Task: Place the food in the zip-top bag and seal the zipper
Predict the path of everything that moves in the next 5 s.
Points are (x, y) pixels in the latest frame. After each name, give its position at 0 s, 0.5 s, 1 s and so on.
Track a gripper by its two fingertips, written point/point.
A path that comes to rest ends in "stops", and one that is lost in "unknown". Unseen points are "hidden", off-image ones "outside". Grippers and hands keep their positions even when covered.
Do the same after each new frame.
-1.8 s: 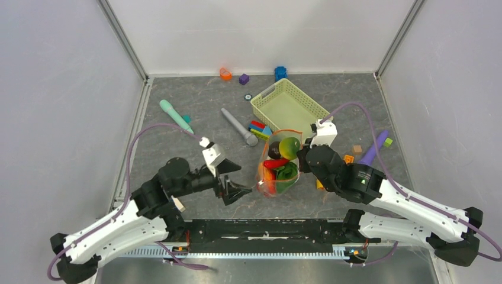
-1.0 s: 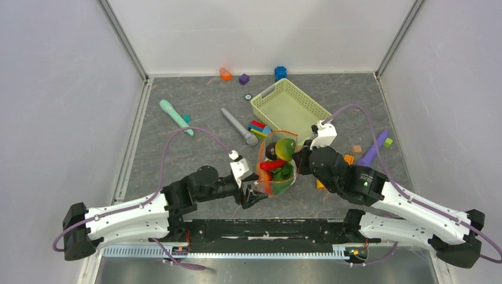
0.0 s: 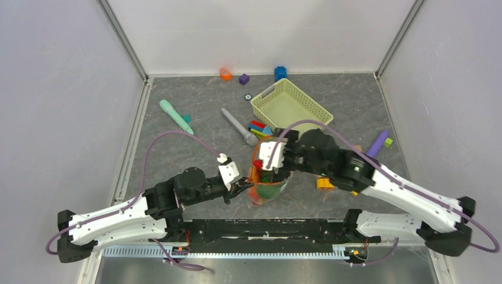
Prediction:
robot's left gripper: (253, 182)/(253, 183) (250, 186)/(250, 186) (248, 188)/(248, 189) (247, 189)/(248, 193) (241, 172)/(252, 195) (240, 157)/(255, 177) (238, 149)/(251, 167) (248, 153)/(252, 170) (249, 165)/(249, 165) (244, 169)/(244, 169) (242, 171)/(242, 171)
robot's right gripper: (267, 165)/(271, 136) (259, 168)/(250, 143) (253, 168)/(244, 147) (250, 161)/(250, 161) (269, 153)/(269, 153) (274, 155)/(274, 155) (274, 153)/(274, 153) (275, 153)/(275, 153) (274, 152)/(274, 152) (269, 166)/(266, 140) (244, 178)/(237, 157)

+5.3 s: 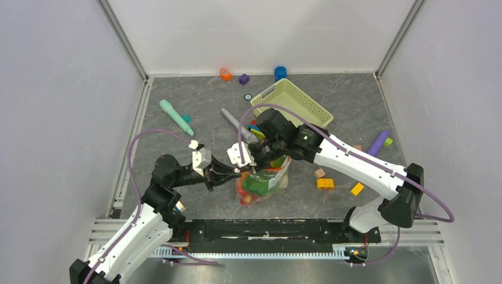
clear zip-top bag of toy food with orange zipper: (264, 179) (264, 179) (264, 179) (262, 179) (260, 180) (258, 180) (261, 175) (266, 173) (277, 174) (277, 176) (274, 178)
robot's left gripper: (241, 173)/(241, 173) (238, 159)/(244, 181) (244, 170)/(244, 170) (243, 172)/(243, 172) (242, 173)/(242, 173) (240, 170)/(240, 170) (236, 162)/(236, 162) (232, 156)/(232, 156) (225, 149)/(232, 156) (243, 151)/(249, 172) (252, 156)/(252, 174)
robot's right gripper: (241, 170)/(240, 169) (243, 172)/(243, 172) (242, 171)/(242, 171) (240, 176)/(237, 165) (236, 170)/(236, 170) (243, 163)/(243, 163) (252, 158)/(252, 158) (261, 157)/(261, 157) (276, 157)/(276, 157) (266, 166)/(266, 166) (264, 167)/(264, 167)

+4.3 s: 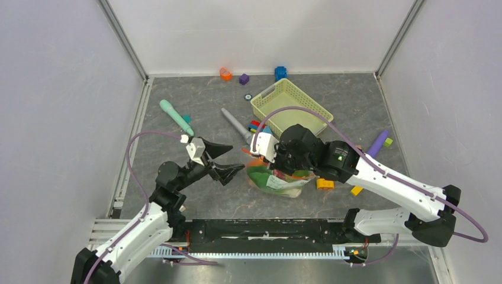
clear zip-top bag of toy food with orange zipper: (278, 175) (275, 177) (272, 180) (269, 183) (268, 179) (267, 175) (265, 171) (260, 167) (255, 164) (239, 159) (219, 164)
robot's left gripper: (233, 147)/(244, 164) (250, 152)/(252, 174) (253, 160)/(253, 169) (253, 167)/(253, 167) (251, 161)/(251, 161) (250, 159)/(250, 159) (249, 158)/(249, 158) (248, 158)/(248, 158) (245, 154)/(245, 154) (211, 151)/(211, 151) (179, 177)/(196, 164)
robot's right gripper: (271, 163)/(271, 163) (265, 167)/(265, 167) (263, 167)/(263, 167) (263, 167)/(263, 167) (266, 160)/(266, 160) (278, 155)/(278, 154) (295, 154)/(296, 152) (308, 146)/(309, 144) (292, 152)/(307, 131) (292, 146)/(314, 132) (313, 156)/(336, 155)

